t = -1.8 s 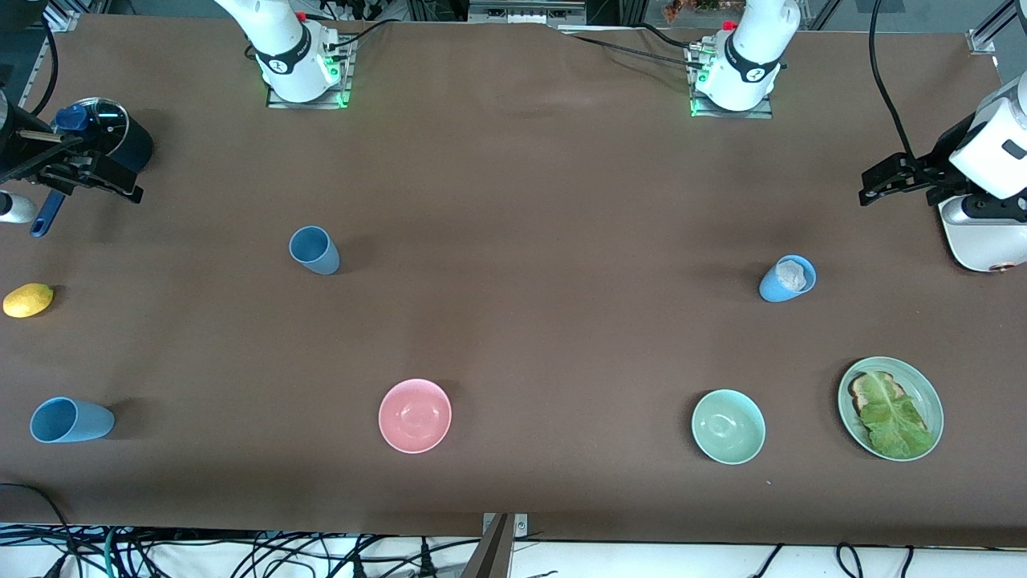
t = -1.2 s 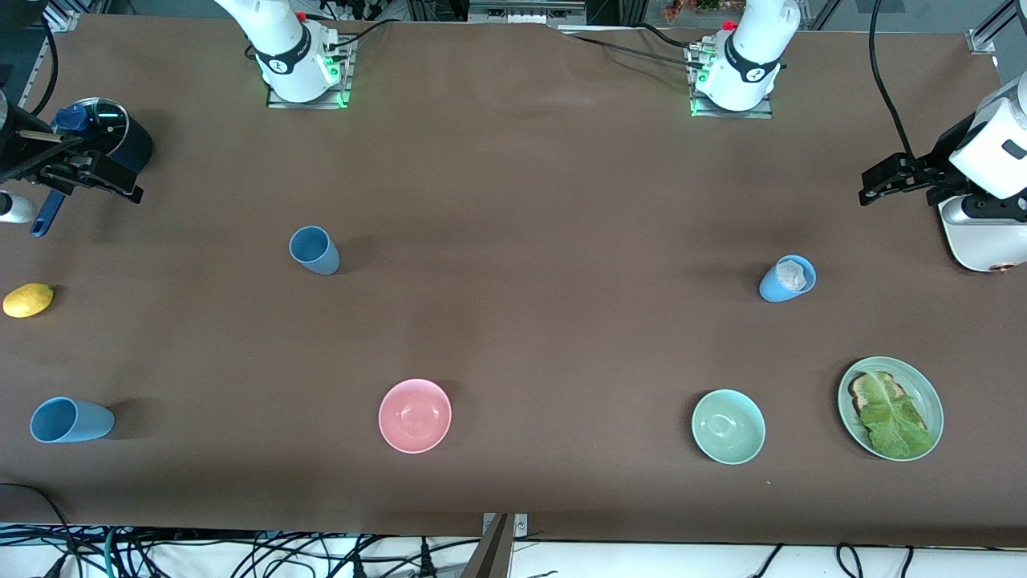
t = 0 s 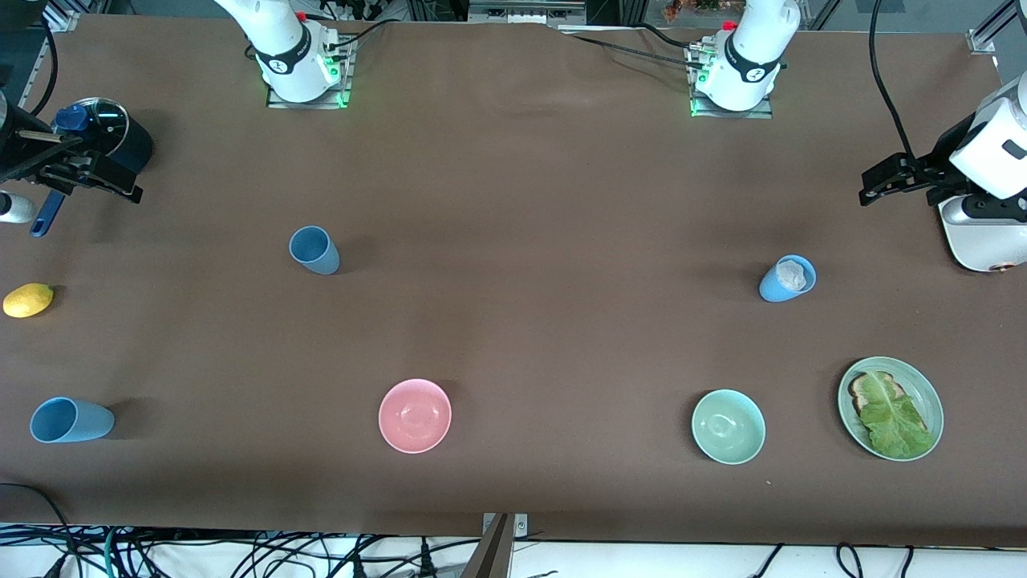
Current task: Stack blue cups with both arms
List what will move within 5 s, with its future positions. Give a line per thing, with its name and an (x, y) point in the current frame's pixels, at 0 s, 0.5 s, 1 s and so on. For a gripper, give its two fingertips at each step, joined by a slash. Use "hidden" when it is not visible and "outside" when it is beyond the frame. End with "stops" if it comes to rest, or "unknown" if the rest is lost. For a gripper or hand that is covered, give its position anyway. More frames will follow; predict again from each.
robot's left gripper: (863, 198)/(926, 199) (863, 198)/(926, 199) (863, 198)/(926, 199) (863, 198)/(926, 199) (863, 198)/(926, 199) (851, 208)/(911, 208) (831, 249)/(889, 250) (821, 279)/(874, 279) (818, 289)/(865, 293) (799, 274)/(846, 279) (794, 266)/(840, 271)

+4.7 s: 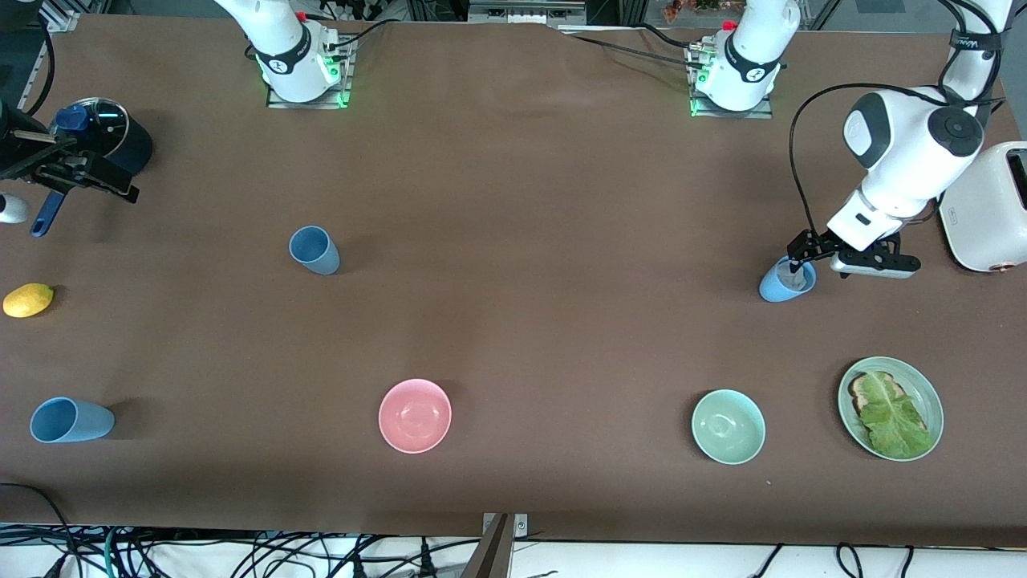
blue cup with white contents: (786, 279) (786, 279) (786, 279) (786, 279) (787, 280) (794, 279) (809, 273) (810, 266) (777, 257) (679, 238) (580, 226)
robot's left gripper: (794, 269)/(840, 274) (796, 266)/(842, 271) (793, 273)/(839, 278) (787, 277)/(831, 282) (800, 283)/(812, 284) (806, 284)/(809, 285) (833, 275)/(837, 275) (837, 270)/(841, 271) (797, 258)/(801, 258) (700, 236)/(704, 235) (596, 217)/(599, 216)

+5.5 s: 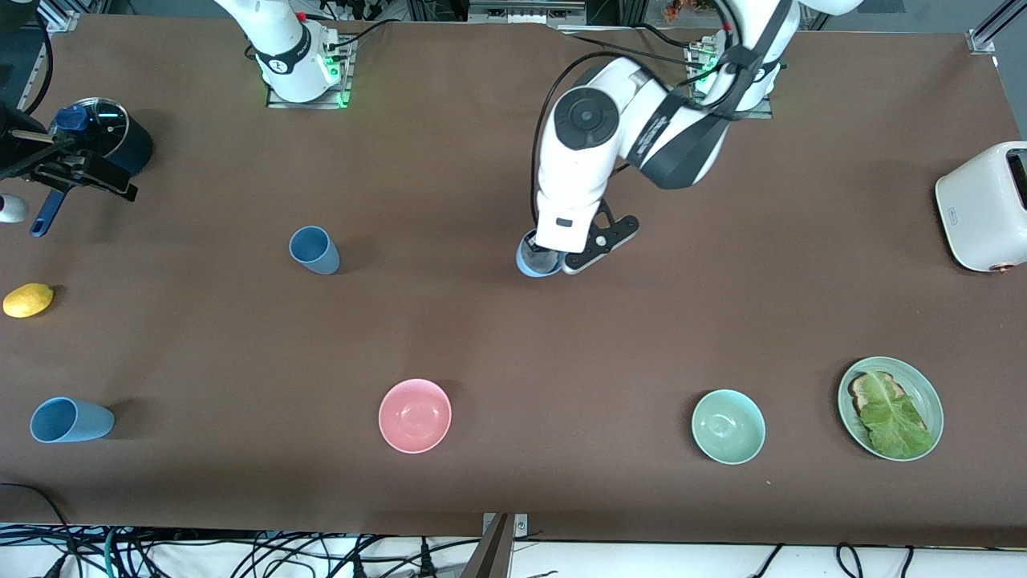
blue cup with white contents: (539, 254) (516, 266) (507, 279) (507, 285) (507, 285) (514, 282) stops
robot's left gripper: (553, 245)/(556, 244) (527, 254)/(529, 252) (519, 267)/(522, 265) (519, 275)/(521, 273) (516, 282)/(526, 273) (504, 290)/(539, 267) (505, 285)/(543, 263) (534, 274)/(580, 258) (609, 282)/(663, 278) (701, 282)/(761, 288) (771, 286)/(833, 294)
robot's right gripper: (70, 187)/(132, 196) (70, 187)/(132, 196) (70, 187)/(132, 195) (71, 186)/(132, 195) (71, 186)/(132, 195) (70, 186)/(132, 195) (70, 186)/(132, 195) (76, 177)/(137, 186) (96, 174)/(157, 181) (116, 172)/(175, 178) (195, 217)/(249, 215)

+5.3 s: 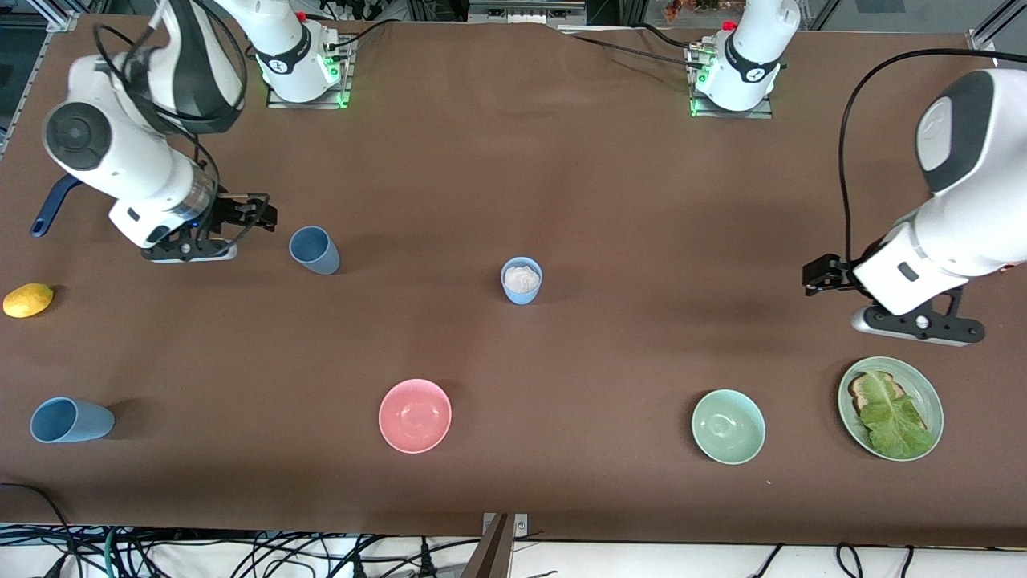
empty blue cup: (315, 250) (314, 250) (313, 249) (310, 248) (302, 244) (319, 241) (420, 252) (496, 253) (516, 256) (520, 262) (520, 269)
robot's left gripper: (811, 289)/(873, 298) (860, 269)/(926, 275) (843, 257)/(910, 266) (840, 236)/(909, 247) (806, 229)/(874, 244) (815, 227)/(882, 248) (825, 221)/(892, 238) stops
robot's right gripper: (220, 230)/(269, 228) (253, 244)/(297, 241) (280, 252)/(305, 250) (291, 253)/(293, 253) (278, 246)/(280, 246) (295, 243)/(297, 243) (400, 250)/(402, 250) (478, 248)/(480, 249) (494, 253)/(496, 254) (496, 260)/(498, 260) (496, 266)/(498, 266)

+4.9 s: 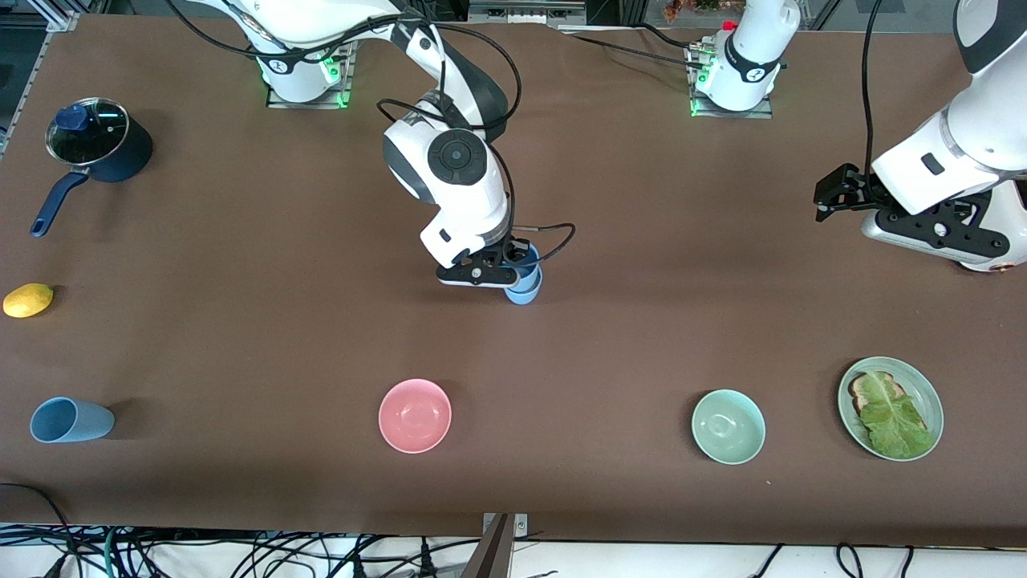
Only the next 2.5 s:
robot's right gripper: (496, 265)/(498, 265) (480, 268)/(507, 270) (456, 261)/(505, 264) (321, 247)/(379, 249) (173, 225)/(236, 226) (88, 191)/(151, 191)

